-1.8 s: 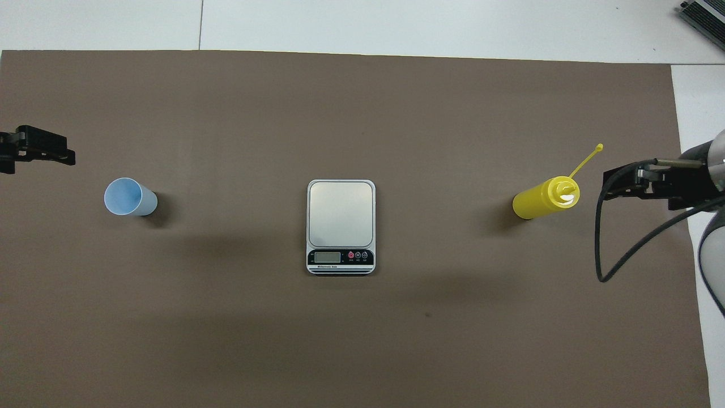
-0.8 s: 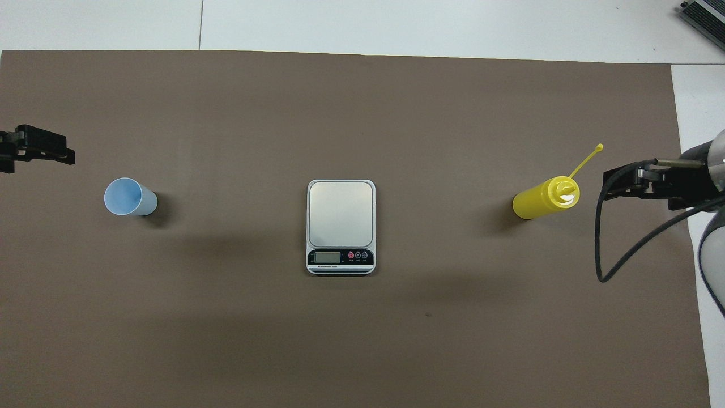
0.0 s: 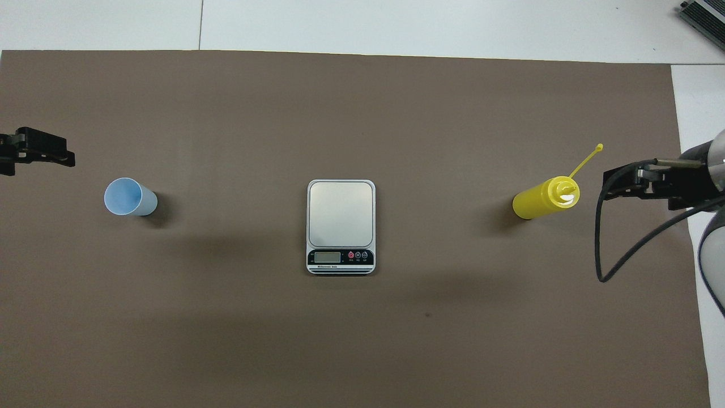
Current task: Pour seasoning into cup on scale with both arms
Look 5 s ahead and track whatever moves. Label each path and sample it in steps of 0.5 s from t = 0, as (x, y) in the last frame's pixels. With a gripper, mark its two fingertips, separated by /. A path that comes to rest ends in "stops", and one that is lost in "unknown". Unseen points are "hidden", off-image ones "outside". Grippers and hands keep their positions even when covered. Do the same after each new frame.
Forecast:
blue plastic cup: (130, 197) (130, 197) (130, 197) (130, 197) (130, 197) (130, 197) (130, 197) (133, 204) (135, 205) (136, 191) (158, 169)
robot's left gripper: (71, 164)/(15, 173) (83, 183)/(31, 188) (98, 192)/(50, 196) (111, 201)/(66, 206) (119, 202)/(75, 207) (129, 204)/(87, 209) (129, 204)/(97, 209) (122, 206)/(118, 207) (122, 206)/(120, 206) (120, 196)/(118, 196) (143, 175)/(141, 176)

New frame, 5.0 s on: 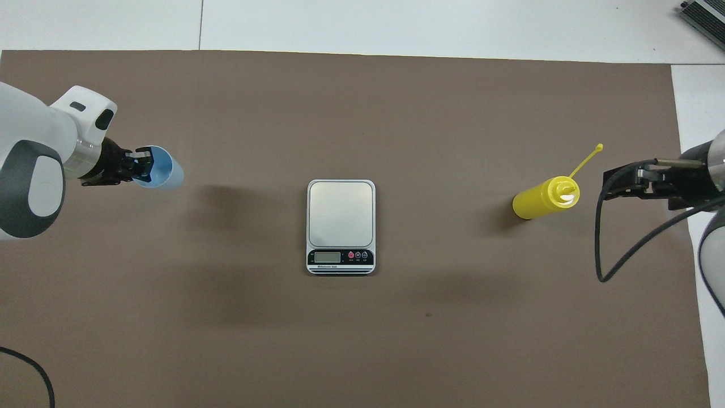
blue plastic cup: (159, 168) (191, 164) (262, 169) (301, 174) (317, 181) (324, 187) stops
robot's left gripper: (144, 175)/(142, 175) (203, 176)/(201, 177) (260, 181)/(258, 183) (292, 182)/(290, 183) (307, 190)/(305, 191) (312, 196)/(310, 197) (312, 198)/(310, 199) (317, 199)/(313, 201) (321, 195)/(307, 204) (312, 180)/(294, 193) (262, 167)/(240, 177)

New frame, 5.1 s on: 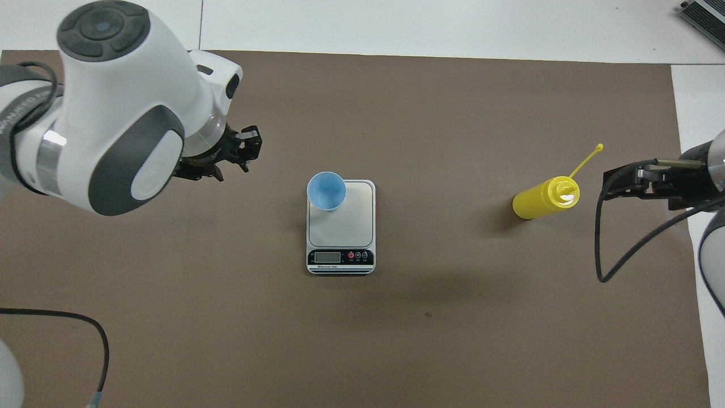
yellow squeeze bottle: (545, 197) (545, 197) (545, 197) (545, 197) (545, 197) (545, 197) (545, 197) (542, 195) (542, 192) (539, 174) (504, 164)
robot's left gripper: (245, 164)/(222, 173) (127, 150)/(101, 156) (86, 155)/(59, 158) (94, 163)/(62, 167) (68, 173)/(31, 178) (44, 173)/outside (55, 171)/outside (62, 164)/(2, 172) (69, 162)/(7, 169) (77, 168)/(15, 174) (77, 168)/(15, 174)
robot's right gripper: (671, 201)/(609, 191) (671, 200)/(610, 193) (665, 188)/(619, 202) (627, 186)/(595, 213) (605, 190)/(582, 221) (580, 187)/(562, 220) (555, 183)/(538, 212) (542, 179)/(524, 206) (538, 177)/(523, 200) (536, 160)/(524, 176) (504, 152)/(492, 172)

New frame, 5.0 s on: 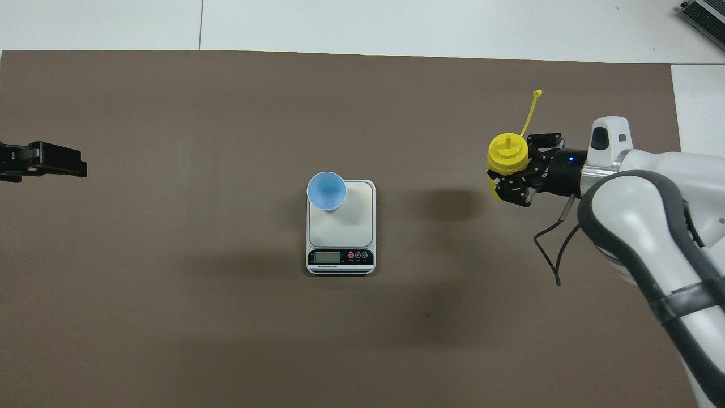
yellow squeeze bottle: (507, 164) (467, 165) (449, 165) (422, 151) (423, 144) (409, 138) (402, 139) (393, 144) (390, 146) (388, 150) (386, 157)
robot's right gripper: (509, 152)/(496, 172) (460, 150)/(445, 171) (445, 139)/(434, 165) (412, 134)/(410, 160) (415, 123)/(420, 148) (398, 122)/(411, 143) (387, 123)/(402, 143) (379, 127)/(395, 146) (374, 133)/(390, 150) (373, 136)/(389, 153) (367, 140)/(382, 158)

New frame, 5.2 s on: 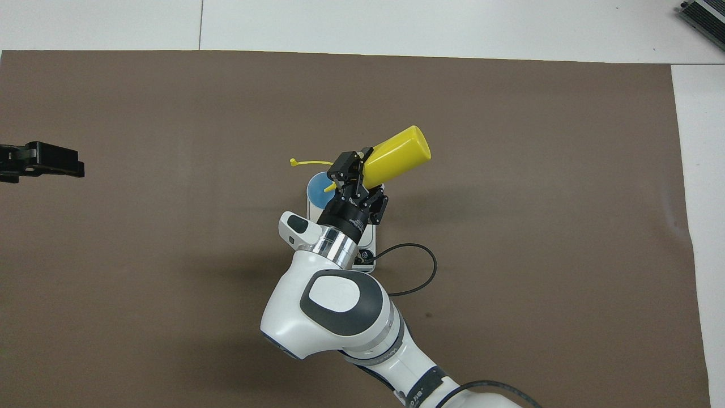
yellow squeeze bottle: (385, 160) (410, 164) (438, 167) (476, 169) (494, 168) (507, 166) (526, 169) (528, 171) (523, 186) stops
robot's right gripper: (369, 144)/(382, 161) (401, 142)/(402, 165) (442, 152)/(430, 175) (485, 151)/(466, 170) (502, 154)/(481, 172) (513, 151)/(493, 168) (523, 154)/(506, 171) (523, 166)/(507, 183) (536, 162)/(508, 191) (542, 173)/(514, 201) (563, 183)/(537, 214)

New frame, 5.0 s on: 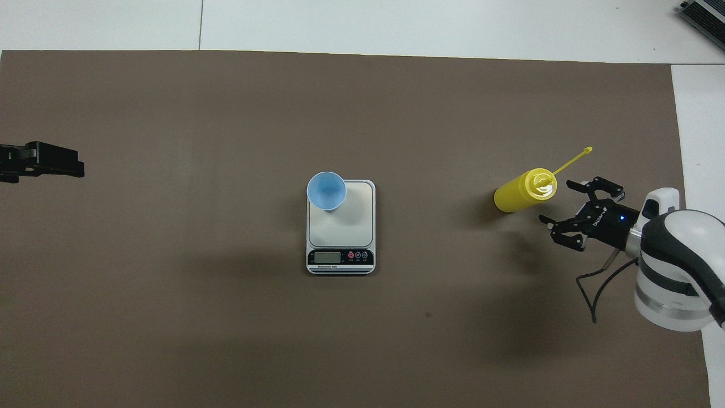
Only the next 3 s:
robot's right gripper: (564, 183)/(538, 214) (597, 188)/(573, 221) (628, 165)/(593, 194) (626, 166)/(571, 175) (647, 184)/(584, 182) (654, 195)/(591, 192) (648, 204)/(588, 198)

